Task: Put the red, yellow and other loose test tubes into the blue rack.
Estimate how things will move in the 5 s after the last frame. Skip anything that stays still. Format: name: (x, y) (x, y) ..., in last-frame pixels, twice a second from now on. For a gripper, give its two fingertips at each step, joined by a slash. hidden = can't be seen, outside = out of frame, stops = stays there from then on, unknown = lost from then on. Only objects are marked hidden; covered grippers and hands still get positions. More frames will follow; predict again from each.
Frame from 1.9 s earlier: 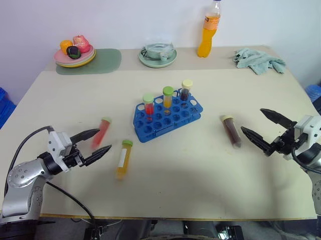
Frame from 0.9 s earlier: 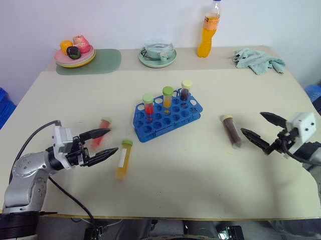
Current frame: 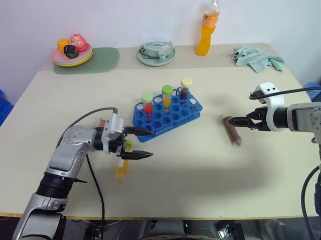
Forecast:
brown test tube with cream cap: (231, 130) (231, 130) (231, 130) (231, 130) (229, 131) (214, 125) (191, 91) (185, 92) (186, 94) (187, 95) (187, 98)
blue test tube rack: (167, 115) (167, 115) (167, 115) (167, 115) (167, 115) (164, 115) (162, 115) (161, 116) (161, 116) stops
left gripper: (153, 133)/(153, 154) (158, 129)/(162, 146) (157, 130)/(163, 146) (157, 130)/(163, 147) (156, 130)/(163, 147) (153, 129)/(161, 145) (147, 122)/(155, 139) (140, 119)/(149, 137) (139, 119)/(149, 135) (137, 118)/(148, 134) (129, 124)/(141, 138)
right gripper: (233, 119)/(228, 121) (230, 120)/(226, 122) (225, 121)/(220, 124) (223, 123)/(217, 126) (225, 123)/(219, 128) (213, 115)/(205, 121) (196, 82)/(185, 86) (191, 83)/(180, 86) (192, 86)/(181, 89) (193, 89)/(182, 91) (194, 90)/(181, 94)

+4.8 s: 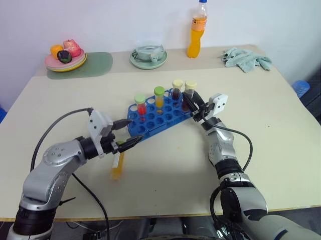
brown test tube with cream cap: (188, 96) (186, 101) (186, 104) (186, 104) (189, 104) (189, 104) (190, 104) stops
labelled yellow test tube with green cap: (118, 160) (117, 161) (117, 161) (117, 161) (119, 160) (119, 160) (119, 160) (123, 156) (128, 152) (134, 124) (144, 114)
left gripper: (132, 121)/(144, 135) (125, 129)/(136, 144) (114, 131)/(127, 145) (101, 127)/(117, 138) (98, 136)/(115, 143) (107, 141)/(120, 147) (115, 146)/(125, 150) (124, 143)/(130, 146) (132, 139)/(135, 141) (131, 110)/(141, 114) (140, 101)/(151, 106)
right gripper: (194, 91)/(182, 92) (195, 89)/(180, 96) (204, 92)/(187, 103) (220, 100)/(205, 116) (217, 109)/(207, 129) (218, 111)/(208, 133) (220, 114)/(209, 136) (221, 112)/(209, 133) (220, 110)/(208, 131) (224, 111)/(210, 132) (227, 114)/(211, 135)

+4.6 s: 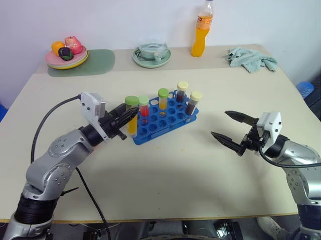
labelled yellow test tube with green cap: (132, 116) (146, 113) (160, 110) (173, 106) (176, 106) (175, 110) (173, 114) stops
left gripper: (128, 103)/(139, 107) (143, 100)/(154, 105) (158, 98)/(169, 104) (172, 94)/(181, 101) (175, 95)/(184, 103) (176, 94)/(183, 109) (171, 89)/(184, 106) (155, 59)/(175, 72) (115, 81)/(129, 82) (91, 120)/(99, 123) (95, 124)/(104, 128)
right gripper: (225, 112)/(211, 132) (228, 115)/(211, 135) (231, 119)/(212, 138) (233, 122)/(213, 142) (233, 122)/(212, 142) (233, 121)/(212, 140) (227, 116)/(207, 136) (221, 114)/(203, 134) (214, 114)/(198, 134) (204, 113)/(190, 134) (204, 118)/(191, 139)

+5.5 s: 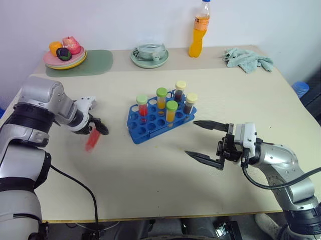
brown test tube with cream cap: (189, 106) (189, 106) (190, 106) (191, 106) (193, 106) (197, 106) (205, 102) (198, 96) (160, 91) (164, 98) (178, 100)
labelled yellow test tube with green cap: (171, 113) (171, 113) (172, 113) (173, 113) (175, 113) (180, 113) (190, 110) (184, 104) (147, 103) (147, 110) (161, 108)
red test tube with pale green cap: (95, 135) (95, 135) (108, 124) (124, 110) (143, 106) (159, 109) (178, 110) (169, 108) (130, 114) (126, 122) (143, 116)
blue test tube rack: (161, 117) (161, 117) (162, 117) (163, 117) (165, 116) (169, 116) (179, 114) (173, 111) (138, 111) (139, 117) (152, 113)
left gripper: (92, 129)/(108, 134) (97, 130)/(105, 134) (109, 119)/(117, 124) (122, 104)/(131, 111) (140, 100)/(149, 108) (157, 104)/(165, 112) (177, 105)/(184, 113) (166, 105)/(175, 111) (125, 113)/(135, 116) (120, 119)/(130, 130) (133, 86)/(143, 100)
right gripper: (193, 122)/(185, 151) (188, 122)/(182, 154) (189, 123)/(183, 153) (192, 124)/(185, 152) (196, 126)/(187, 152) (200, 127)/(190, 152) (203, 128)/(191, 152) (203, 126)/(191, 151) (202, 125)/(190, 150) (201, 127)/(190, 151) (200, 127)/(189, 152)

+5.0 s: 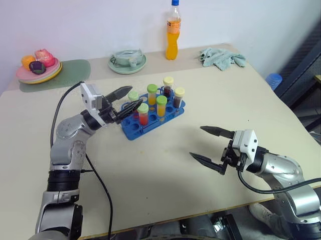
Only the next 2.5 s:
left gripper: (133, 86)/(143, 100) (109, 89)/(121, 98) (98, 100)/(111, 107) (102, 114)/(114, 121) (107, 123)/(118, 131) (111, 127)/(121, 136)
right gripper: (200, 127)/(189, 152) (207, 120)/(195, 144) (212, 117)/(199, 139) (223, 123)/(208, 142) (234, 129)/(219, 147) (241, 131)/(224, 148)

